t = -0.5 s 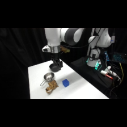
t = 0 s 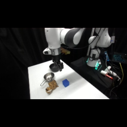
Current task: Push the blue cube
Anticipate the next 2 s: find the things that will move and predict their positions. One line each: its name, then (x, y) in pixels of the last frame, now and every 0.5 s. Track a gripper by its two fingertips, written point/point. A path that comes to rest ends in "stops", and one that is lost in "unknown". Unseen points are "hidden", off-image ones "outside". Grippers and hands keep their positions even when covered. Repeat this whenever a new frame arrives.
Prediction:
black robot gripper: (61, 71)/(56, 67) (62, 73)/(58, 69) (63, 75)/(60, 71) (65, 78)/(62, 73) (66, 81)/(63, 76)

